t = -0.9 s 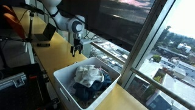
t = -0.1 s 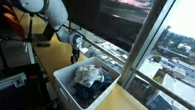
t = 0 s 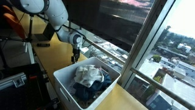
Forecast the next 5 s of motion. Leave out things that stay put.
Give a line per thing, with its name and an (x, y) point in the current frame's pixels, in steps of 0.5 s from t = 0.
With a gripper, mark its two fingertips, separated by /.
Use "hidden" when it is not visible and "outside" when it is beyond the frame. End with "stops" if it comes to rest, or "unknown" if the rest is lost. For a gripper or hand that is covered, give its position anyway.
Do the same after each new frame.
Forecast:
small white sock: (76, 64) (76, 62) (76, 54) (90, 47) (99, 59) (96, 62) (97, 68) stops
gripper: (77, 62)/(74, 65) (76, 63)/(75, 63) (76, 52)/(75, 53) (90, 42)/(89, 42) (101, 53)/(100, 53) (96, 56)/(92, 57) (86, 51)/(79, 54) (83, 55)/(77, 58) (79, 63)/(72, 66) (77, 68)/(70, 70) (74, 69)/(72, 70)

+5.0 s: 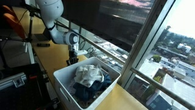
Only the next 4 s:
brown plush toy: (73, 67) (75, 63) (88, 55) (100, 49) (96, 64) (96, 68) stops
gripper: (74, 69)/(72, 70) (73, 64)/(72, 64) (81, 45)/(81, 46) (97, 47)/(96, 47) (91, 65)/(89, 66) (93, 61)/(85, 63) (93, 38)/(82, 41) (89, 33)/(78, 36) (89, 33)/(78, 36)

